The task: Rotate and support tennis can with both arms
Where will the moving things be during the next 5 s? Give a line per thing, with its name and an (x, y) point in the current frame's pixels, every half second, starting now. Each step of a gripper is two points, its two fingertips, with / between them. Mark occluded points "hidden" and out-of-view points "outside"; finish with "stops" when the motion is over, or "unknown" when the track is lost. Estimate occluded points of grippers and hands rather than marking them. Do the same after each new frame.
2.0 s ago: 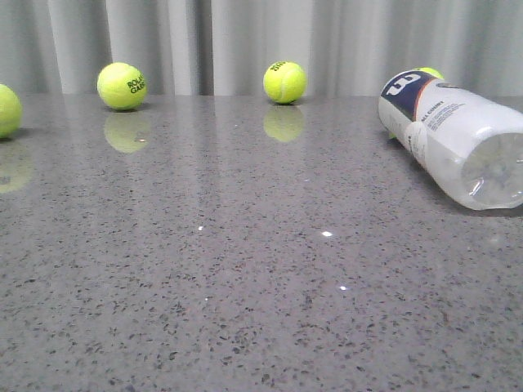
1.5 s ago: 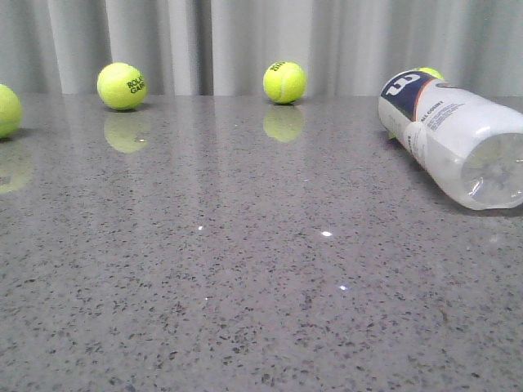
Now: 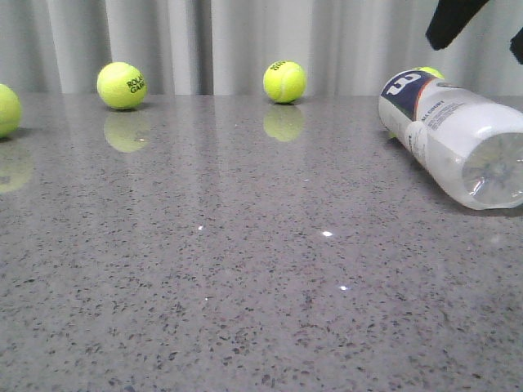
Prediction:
white and blue tennis ball can: (450, 133) (453, 133) (420, 85) (337, 49) (286, 110) (283, 129) stops
robot's right gripper: (489, 82)/outside (450, 154)/(510, 163) (445, 107)/(492, 112) (345, 79)/(348, 55) (317, 165)/(310, 135) (317, 175)/(309, 146) (318, 180)/(309, 146) (319, 164)/(311, 130) (320, 162)/(313, 128) (325, 114)/(331, 88) outside

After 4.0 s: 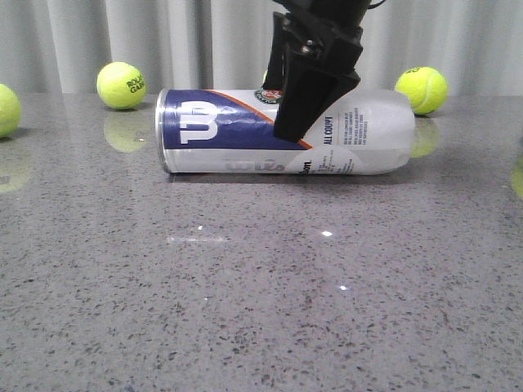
robot's right gripper: (320, 162)/(313, 128) (325, 114)/(331, 88) outside outside outside outside outside stops

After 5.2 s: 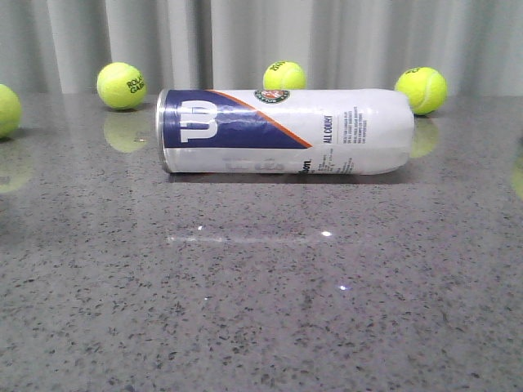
white and blue tennis ball can: (285, 131) (285, 131) (285, 131) (285, 124) (285, 116) (272, 47) (127, 3) (20, 64) (3, 125) (3, 129) (3, 140)
robot's left gripper: outside (103, 83)/(141, 40) (174, 114)/(199, 71) (224, 147)/(248, 103) (252, 129)/(255, 122) (237, 17)/(239, 13) outside outside outside outside outside

